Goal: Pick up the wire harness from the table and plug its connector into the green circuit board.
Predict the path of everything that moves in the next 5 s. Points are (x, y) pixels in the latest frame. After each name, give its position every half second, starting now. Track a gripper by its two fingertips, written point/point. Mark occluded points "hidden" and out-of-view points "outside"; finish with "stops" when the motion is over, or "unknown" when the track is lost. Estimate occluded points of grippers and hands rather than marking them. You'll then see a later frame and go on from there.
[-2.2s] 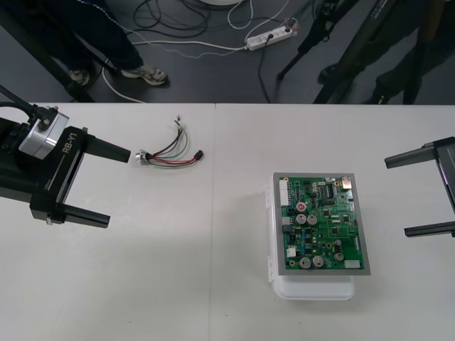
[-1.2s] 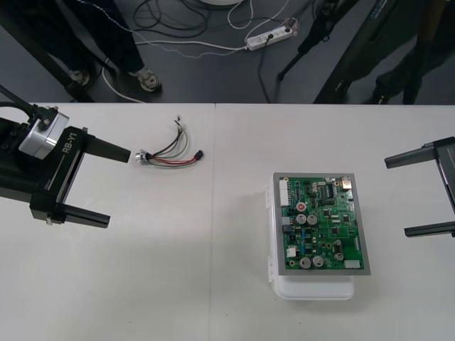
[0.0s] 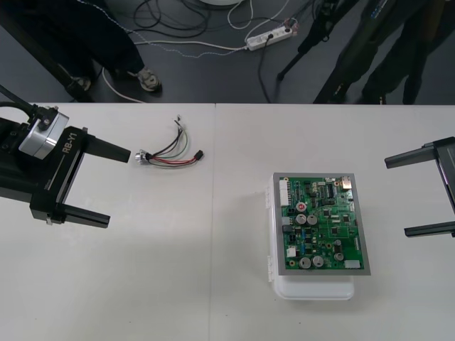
robot's left gripper: (106, 222)/(126, 165) (106, 222)/(126, 165) (105, 222)/(125, 165) (105, 222)/(125, 165) (103, 235)/(123, 179) (102, 232)/(121, 176) (98, 223)/(114, 170) (97, 202)/(108, 152) (102, 180)/(109, 136) (102, 169)/(108, 126) (102, 161)/(107, 120)
robot's right gripper: (402, 225)/(385, 165) (402, 225)/(385, 165) (403, 239)/(385, 180) (403, 242)/(386, 183) (404, 243)/(384, 181) (382, 246)/(363, 182) (365, 244)/(348, 179) (357, 236)/(343, 173) (353, 221)/(347, 160) (355, 203)/(351, 148) (356, 193)/(352, 138)

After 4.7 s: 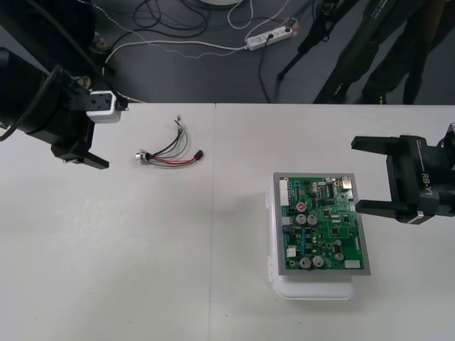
robot's left gripper: (102, 166)/(109, 123) (106, 159)/(109, 121) (113, 170)/(115, 134) (123, 169)/(125, 132) (134, 172)/(133, 137) (141, 176)/(139, 142) (143, 182)/(142, 149) (142, 182)/(143, 149) (145, 182)/(147, 148) (144, 177)/(145, 144) (144, 175)/(145, 142)
robot's right gripper: (356, 198)/(352, 142) (354, 192)/(348, 139) (336, 200)/(328, 144) (332, 204)/(326, 145) stops

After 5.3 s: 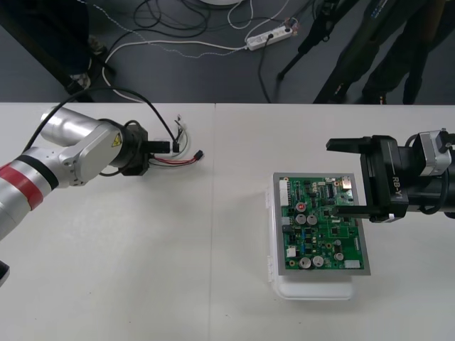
wire harness: (170, 148) (169, 146) (172, 145) (174, 143) (172, 140) (168, 133) (172, 136) (180, 153) (189, 170) (200, 188) (211, 207)
robot's left gripper: (143, 167)/(144, 148) (143, 163)/(143, 150) (143, 163)/(143, 150) (148, 161)/(149, 148) (144, 154)/(145, 140) (134, 147)/(136, 133) (137, 155)/(138, 139) (142, 175)/(144, 157) (147, 194)/(148, 174) (155, 211)/(155, 189) (169, 237)/(168, 214)

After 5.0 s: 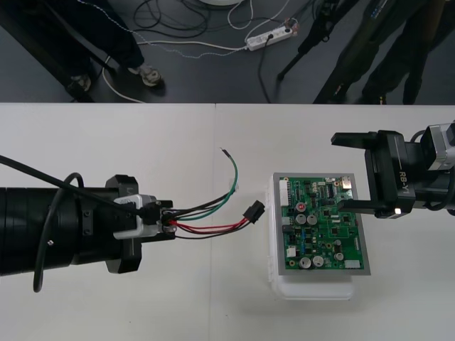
wire harness: (211, 207) (246, 229) (269, 240) (282, 236) (289, 226) (298, 223) (308, 231) (313, 236) stops
robot's left gripper: (169, 237)/(168, 214) (205, 262)/(204, 238) (227, 285)/(224, 261) (245, 296)/(239, 273) (254, 292)/(249, 270) (260, 292)/(257, 271) (268, 308)/(267, 285) (271, 317)/(271, 292) stops
robot's right gripper: (337, 197)/(332, 139) (340, 195)/(335, 136) (340, 195)/(335, 136) (340, 195)/(335, 136) (351, 189)/(343, 129) (355, 196)/(340, 133) (361, 211)/(333, 149) (364, 211)/(335, 149) (373, 206)/(340, 143) (385, 213)/(342, 143) (386, 232)/(332, 157)

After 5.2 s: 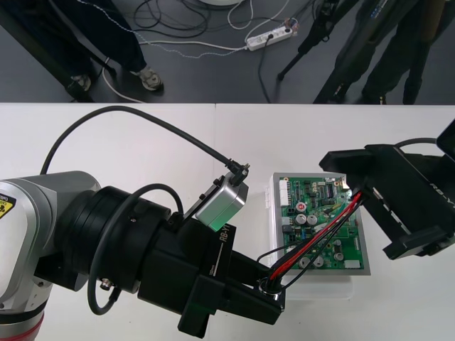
wire harness: (315, 237) (315, 237) (315, 237) (315, 237) (316, 241) (316, 239) (313, 234) (312, 226) (314, 221) (316, 214) (313, 205)
robot's left gripper: (271, 317)/(271, 292) (271, 318)/(271, 293) (271, 318)/(271, 293) (271, 318)/(271, 293) (271, 318)/(271, 293) (272, 316)/(272, 291) (277, 322)/(275, 267) (285, 302)/(277, 238) (275, 262)/(264, 205) (236, 216)/(226, 169) (213, 211)/(205, 164)
robot's right gripper: (389, 239)/(329, 163) (403, 242)/(331, 165) (414, 236)/(338, 160) (407, 230)/(342, 164) (374, 200)/(365, 191) (373, 198)/(365, 189) (373, 196)/(365, 188) (372, 195)/(364, 186) (371, 191)/(363, 183) (376, 185)/(368, 177) (364, 180)/(358, 172)

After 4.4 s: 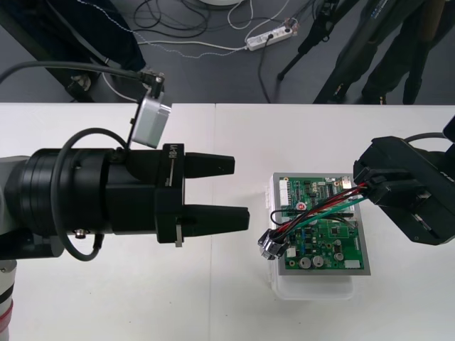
wire harness: (316, 217) (315, 204) (305, 208) (295, 213) (284, 209) (278, 201) (274, 196) (274, 194) (272, 186) stops
robot's left gripper: (243, 222)/(232, 173) (218, 211)/(209, 164) (196, 212)/(192, 163) (194, 214)/(190, 159) (195, 219)/(192, 157) (203, 226)/(201, 160) (203, 225)/(202, 157) (213, 210)/(216, 146) (231, 210)/(236, 145) (246, 212)/(254, 146) (253, 216)/(261, 147)
robot's right gripper: (374, 187)/(366, 179) (366, 180)/(360, 172) (355, 195)/(350, 186) (332, 211)/(328, 202) (313, 192)/(311, 184) (294, 171)/(294, 163) (289, 178)/(289, 170) (289, 174)/(290, 165) (288, 162)/(289, 154) stops

